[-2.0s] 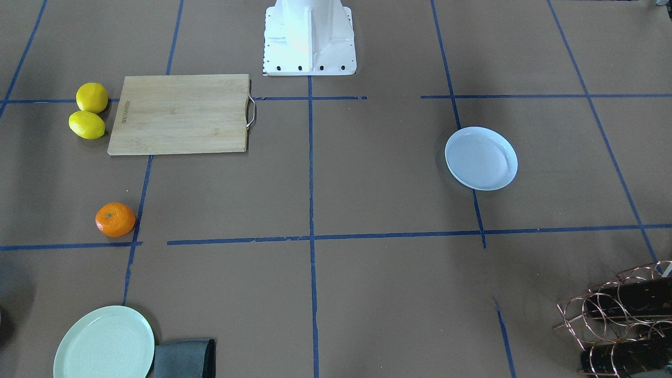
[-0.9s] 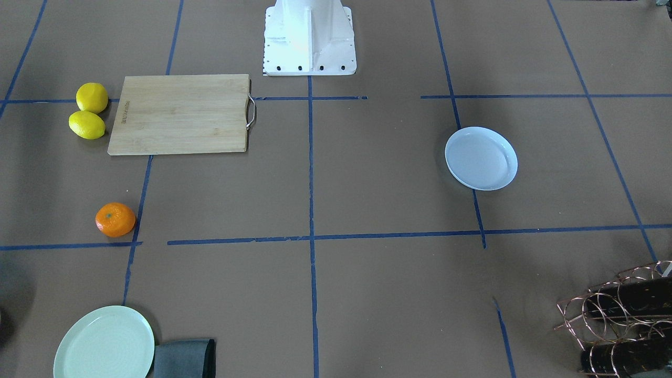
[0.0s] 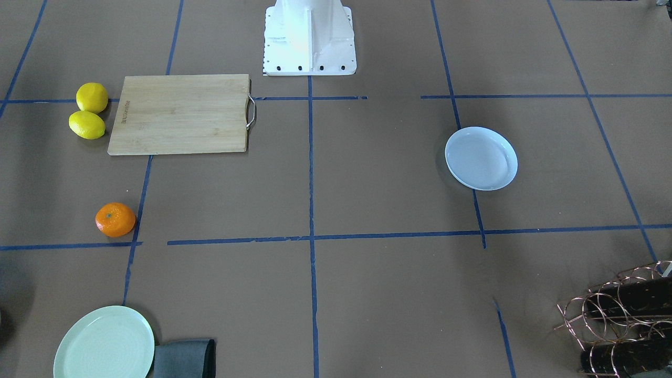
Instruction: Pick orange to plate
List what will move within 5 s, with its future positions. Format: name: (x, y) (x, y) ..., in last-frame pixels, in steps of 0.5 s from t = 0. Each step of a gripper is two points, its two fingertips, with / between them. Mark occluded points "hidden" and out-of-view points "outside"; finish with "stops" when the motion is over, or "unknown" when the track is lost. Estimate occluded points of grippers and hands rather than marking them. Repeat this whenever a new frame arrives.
pale blue plate: (481, 159) (481, 159) (481, 159) (482, 159) (484, 160) (457, 169) (428, 180) (398, 190) (331, 204) (322, 199) (313, 195)
right gripper: outside outside outside (510, 166)/(534, 171) (514, 168)/(523, 171) (490, 176)/(496, 180) (463, 185)/(469, 189) (435, 195)/(441, 198) (369, 207)/(377, 210) (369, 200)/(388, 206) (368, 194)/(400, 203)

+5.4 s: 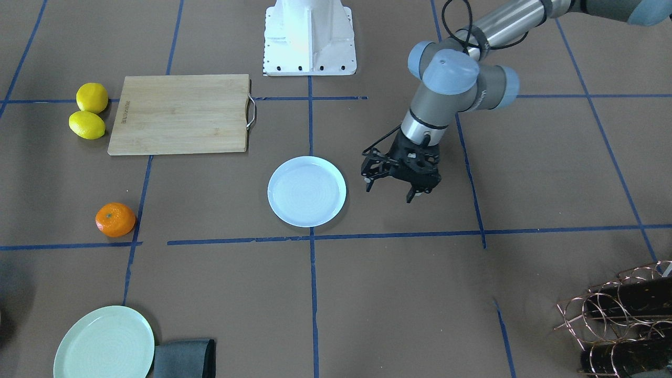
orange: (116, 219) (116, 219) (116, 219) (116, 219) (116, 219) (116, 219) (116, 219) (116, 219) (124, 219) (174, 216) (274, 194)
left gripper: outside outside (54, 164)/(2, 187) (82, 173)/(32, 193) (124, 187)/(76, 201) (129, 199)/(82, 213) (132, 208)/(87, 221) (134, 212)/(94, 224) (144, 215)/(107, 226) (194, 212)/(158, 223) (293, 193)/(257, 197)

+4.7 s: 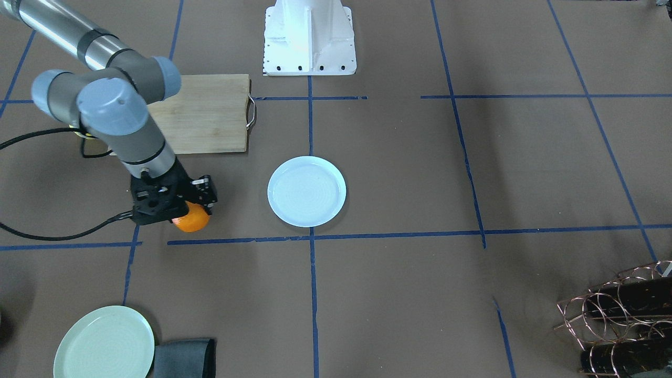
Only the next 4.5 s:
orange: (190, 215) (285, 194) (309, 192) stops
left gripper: (209, 211)/(173, 222) (303, 193)/(267, 196) (327, 192)/(291, 194) (330, 192)/(286, 195) (249, 197)/(192, 203) (182, 201)/(116, 210) outside outside outside outside

